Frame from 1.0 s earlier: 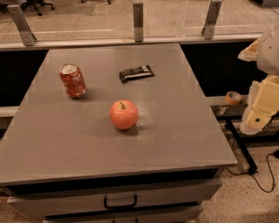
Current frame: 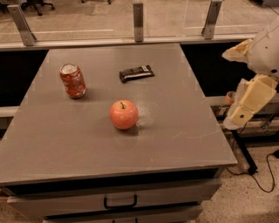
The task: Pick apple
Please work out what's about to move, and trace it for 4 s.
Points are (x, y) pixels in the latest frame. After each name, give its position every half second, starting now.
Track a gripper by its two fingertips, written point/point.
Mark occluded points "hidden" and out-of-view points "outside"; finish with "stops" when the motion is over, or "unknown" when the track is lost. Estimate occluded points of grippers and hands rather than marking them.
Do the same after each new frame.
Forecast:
red apple: (124, 115) (124, 115) (124, 115) (124, 115) (124, 115) (124, 115) (123, 113) (125, 103) (135, 80)
robot gripper: (226, 125)/(223, 55) (191, 123)/(191, 58) (158, 128)/(160, 62) (152, 129)/(156, 65) (136, 132)/(146, 73) (124, 133)/(135, 84) (116, 128)/(119, 99) (117, 118)/(122, 89) (125, 97)/(132, 65)

